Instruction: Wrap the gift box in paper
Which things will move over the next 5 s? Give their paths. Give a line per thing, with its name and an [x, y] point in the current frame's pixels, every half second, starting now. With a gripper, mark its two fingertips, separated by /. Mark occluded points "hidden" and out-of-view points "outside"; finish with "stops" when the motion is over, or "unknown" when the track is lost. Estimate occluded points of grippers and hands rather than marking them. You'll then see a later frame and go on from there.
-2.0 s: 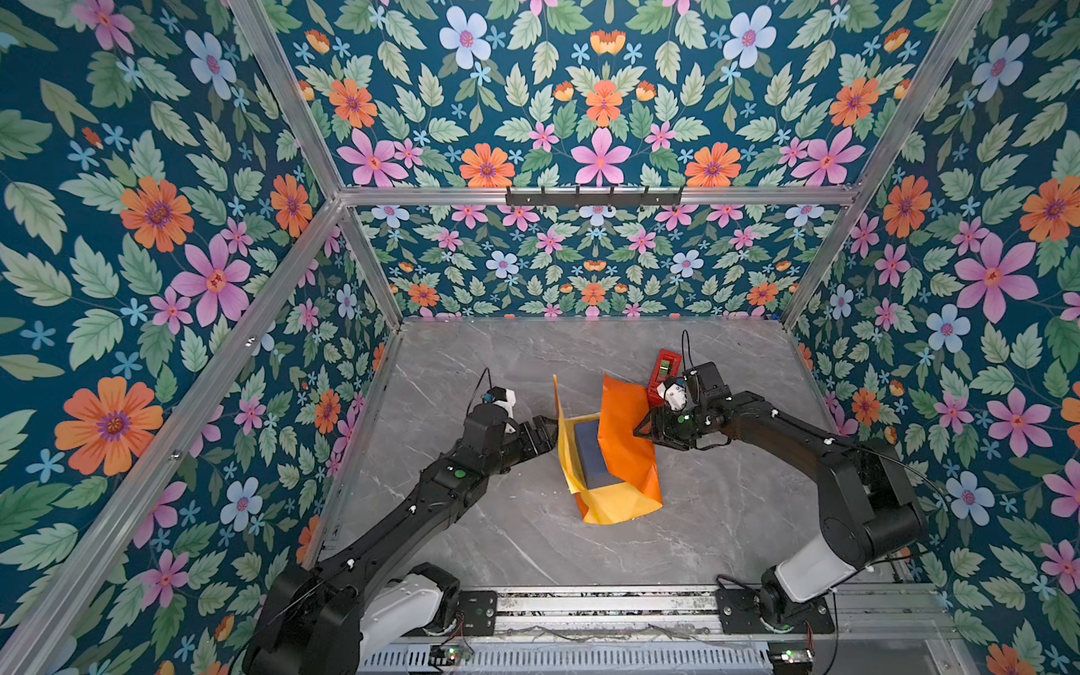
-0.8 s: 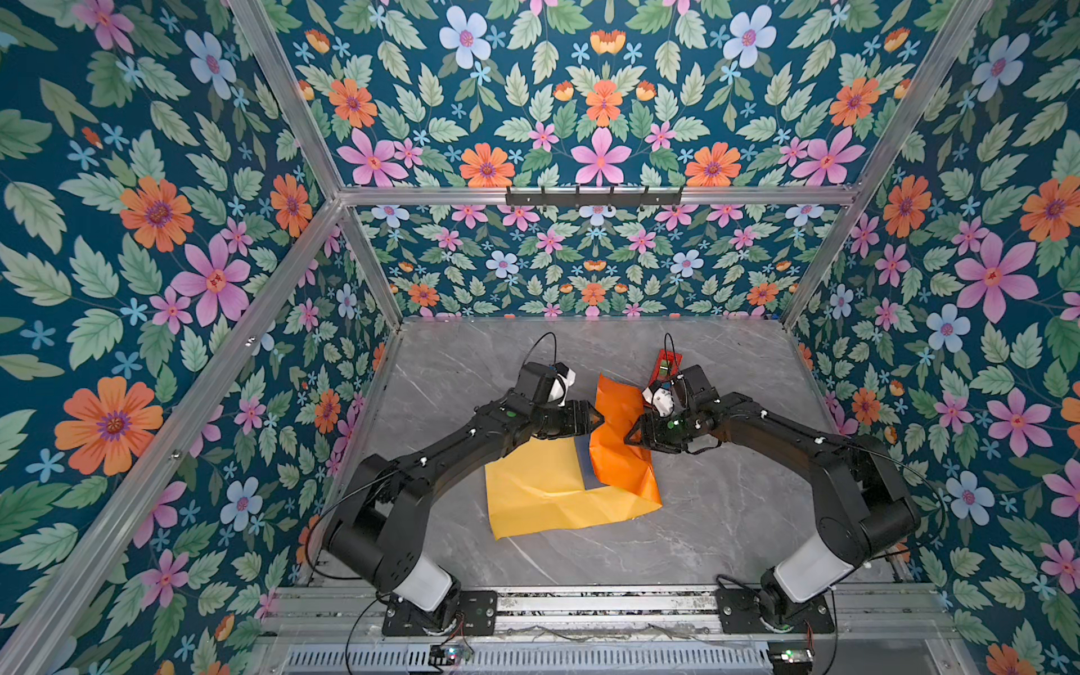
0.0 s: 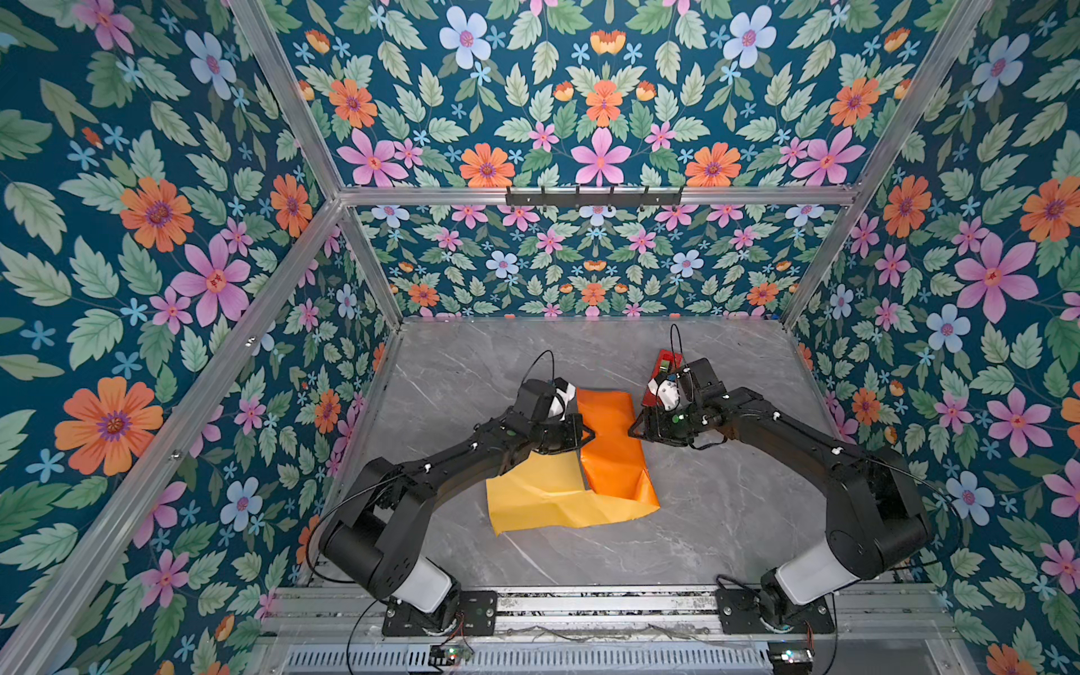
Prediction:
orange and yellow wrapping paper: [577, 469] [576, 469] [576, 469] [577, 469] [579, 467] [579, 467] [579, 467] [579, 467] [579, 467] [586, 466] [603, 467]
robot's left gripper: [594, 434]/[595, 433] [586, 442]/[586, 442] [571, 450]/[587, 445] [580, 455]/[589, 452] [584, 454]/[589, 453] [584, 453]/[589, 451] [538, 440]/[562, 432] [491, 489]/[515, 472] [509, 466]/[522, 456] [522, 434]/[524, 433] [592, 432]/[593, 432]
robot's right gripper: [629, 433]/[649, 437] [620, 433]/[642, 440] [622, 440]/[642, 446] [624, 443]/[644, 448] [631, 441]/[652, 449] [628, 448]/[647, 456] stops

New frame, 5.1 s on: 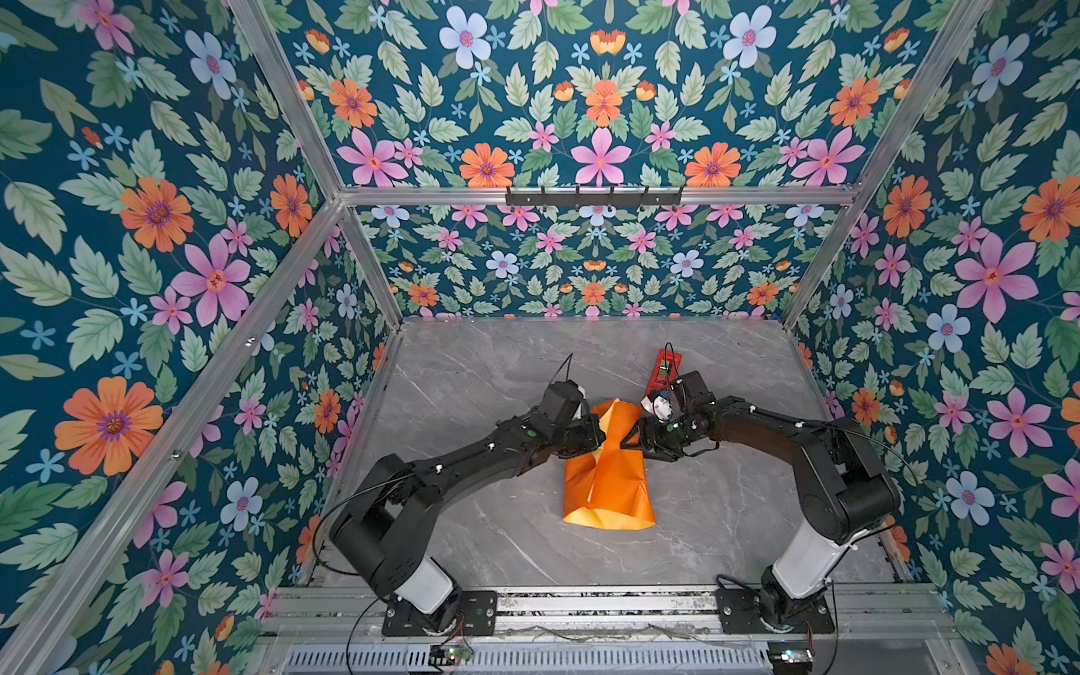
robot's left gripper: [604, 436]/[605, 436] [624, 433]/[625, 433] [627, 433]/[628, 433] [628, 433]/[629, 432] [632, 435]/[632, 435] [629, 440]/[640, 434] [629, 440]/[641, 434] [630, 439]/[643, 433] [604, 419]/[624, 415] [582, 450]/[609, 449] [583, 451]/[610, 450]
robot's right gripper: [623, 449]/[641, 458] [623, 447]/[641, 456] [630, 444]/[649, 452] [636, 450]/[654, 459] [633, 450]/[650, 460] [637, 448]/[655, 457] [649, 442]/[668, 455] [640, 445]/[656, 459] [643, 449]/[657, 459] [644, 446]/[657, 455] [642, 438]/[660, 446]

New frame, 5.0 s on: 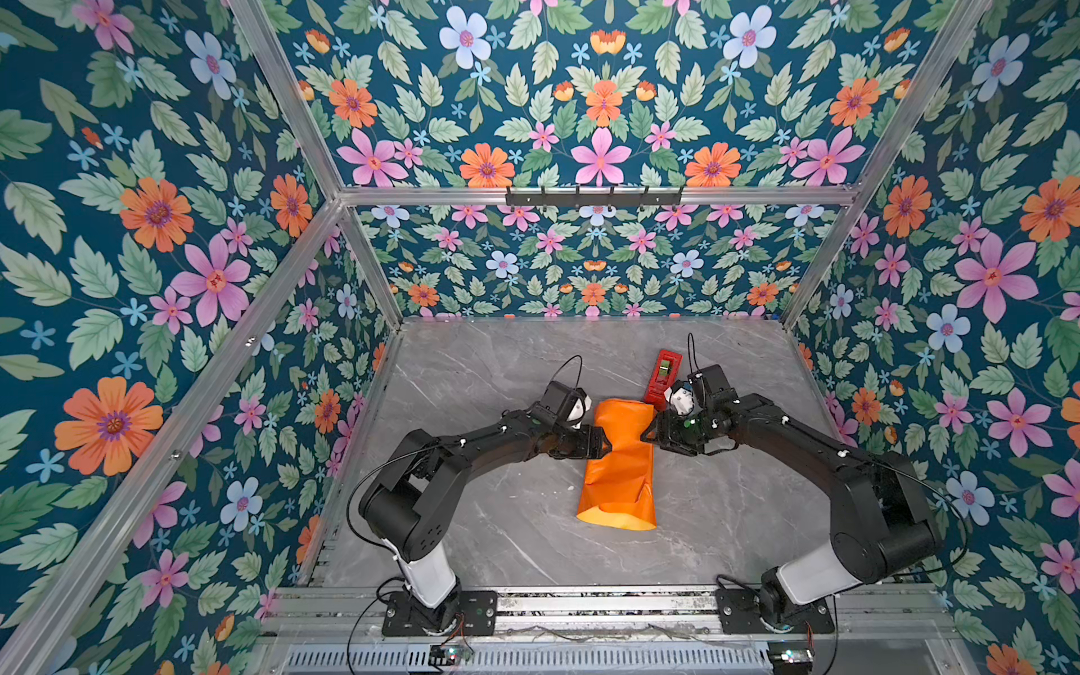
robot's right gripper: [642, 438]/[660, 446] [627, 436]/[642, 440] [629, 448]/[650, 452] [635, 461]/[650, 464] [634, 460]/[647, 463] [648, 425]/[666, 432] [663, 380]/[673, 391] [656, 377]/[664, 386] [655, 381]/[658, 385] stops

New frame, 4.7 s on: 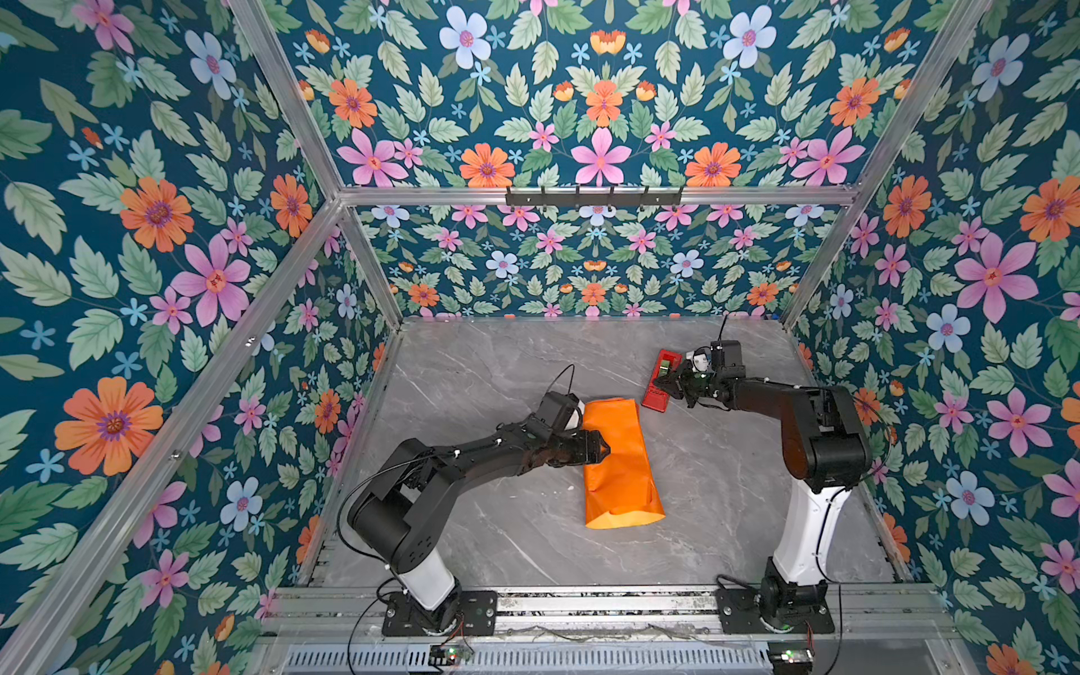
robot's right gripper: [655, 381]/[656, 382] [657, 373]/[657, 374] [648, 389]/[649, 390] [652, 407]/[652, 408] [658, 416]/[659, 417] [660, 427]/[660, 427] [637, 429]/[637, 430] [635, 430]/[636, 431] [634, 434]/[636, 434] [627, 438]/[632, 437] [625, 436]/[638, 432]

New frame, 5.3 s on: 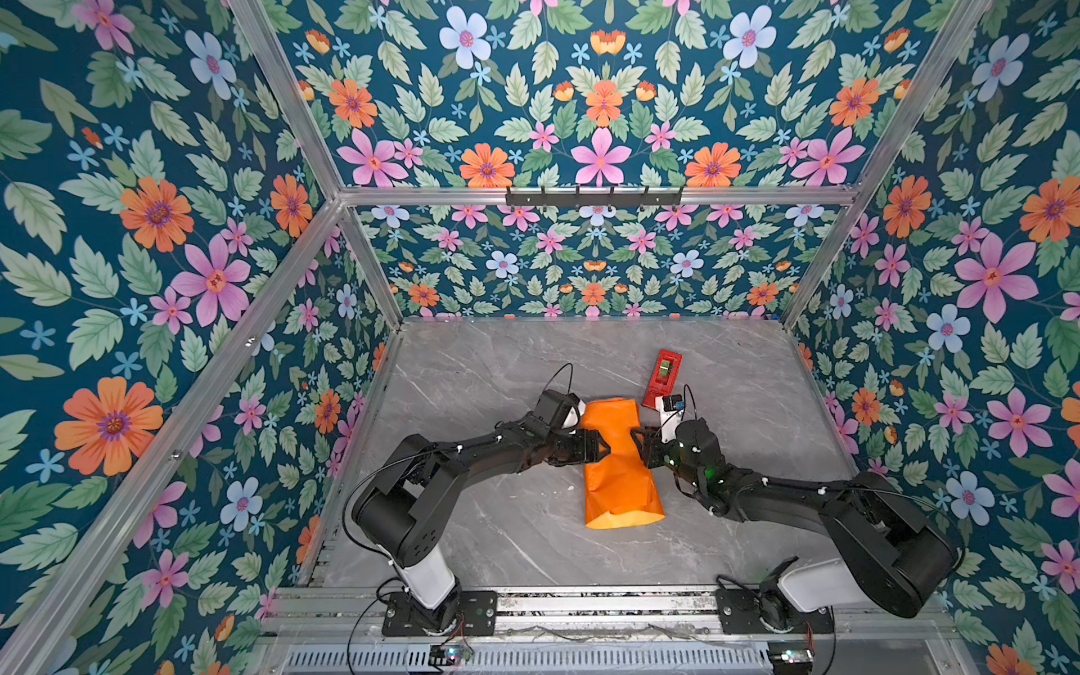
robot's right gripper: [632, 431]/[645, 429] [640, 426]/[651, 428] [643, 421]/[651, 424] [634, 430]/[641, 434] [627, 431]/[632, 433] [636, 433]/[638, 436] [646, 435]/[647, 435] [643, 443]/[644, 443] [644, 451]/[645, 451] stops

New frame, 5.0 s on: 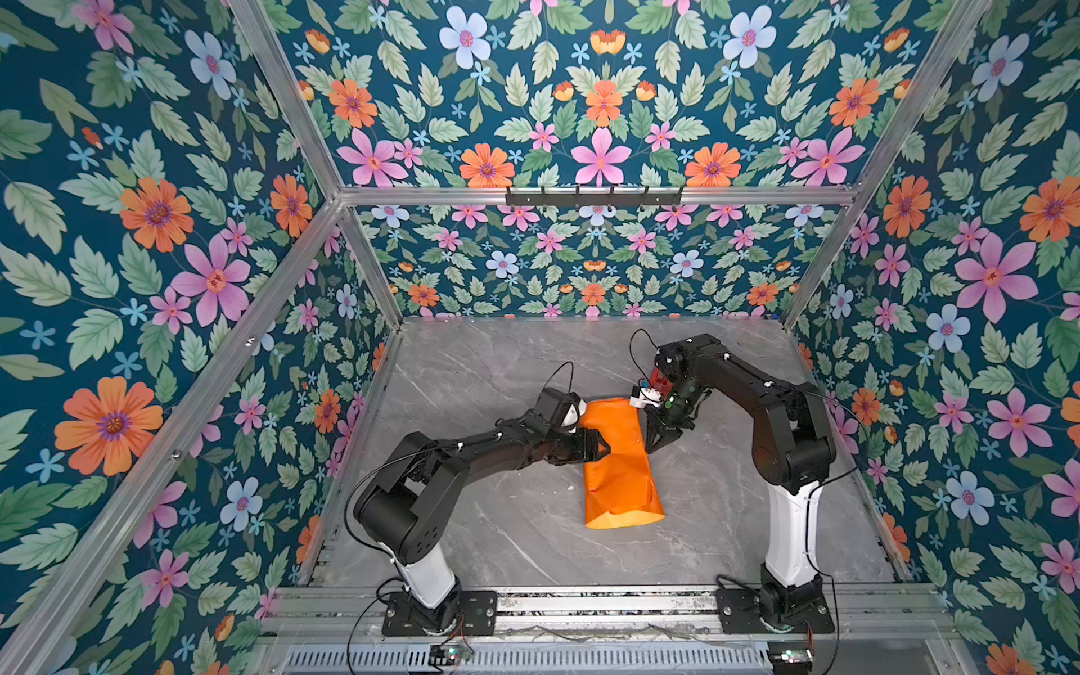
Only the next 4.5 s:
robot's right gripper: [647, 451]/[648, 451] [648, 453]/[652, 453] [648, 454]/[662, 454] [653, 458]/[672, 458] [666, 457]/[685, 460] [648, 442]/[658, 442] [634, 436]/[643, 437] stops

